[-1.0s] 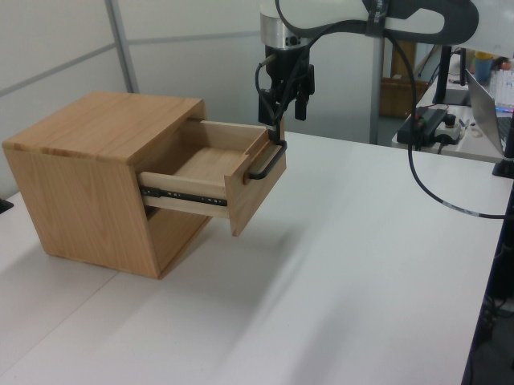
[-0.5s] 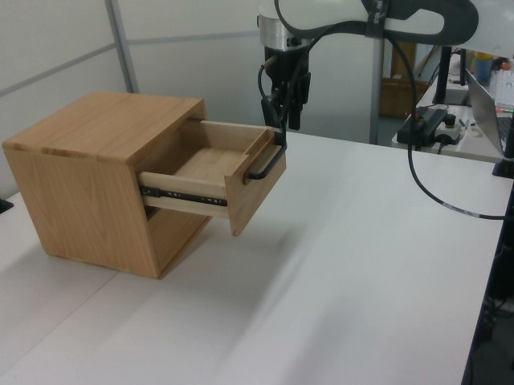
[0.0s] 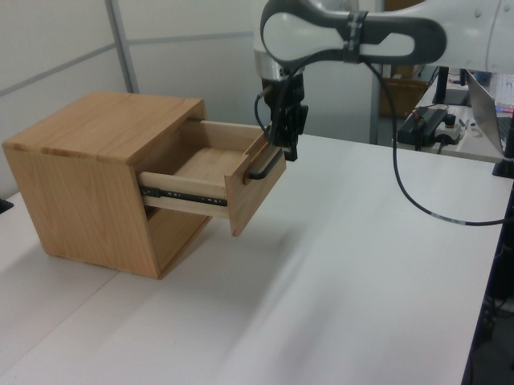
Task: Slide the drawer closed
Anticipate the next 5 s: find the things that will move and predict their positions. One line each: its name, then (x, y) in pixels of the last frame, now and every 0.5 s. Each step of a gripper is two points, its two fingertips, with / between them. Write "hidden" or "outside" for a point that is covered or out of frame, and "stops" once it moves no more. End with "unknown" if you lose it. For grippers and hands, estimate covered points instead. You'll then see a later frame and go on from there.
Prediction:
wooden drawer with black handle: (214, 170) (214, 170) (198, 167) (161, 162) (134, 157) stops
gripper: (289, 158)/(288, 160) (288, 178)/(288, 178) (261, 175)/(261, 175) (217, 167)/(216, 167) (183, 164)/(183, 164) (188, 166)/(188, 166) (237, 151)/(237, 151) (296, 142)/(296, 142) (306, 130)/(296, 139) (315, 118)/(293, 136) (316, 117)/(294, 136)

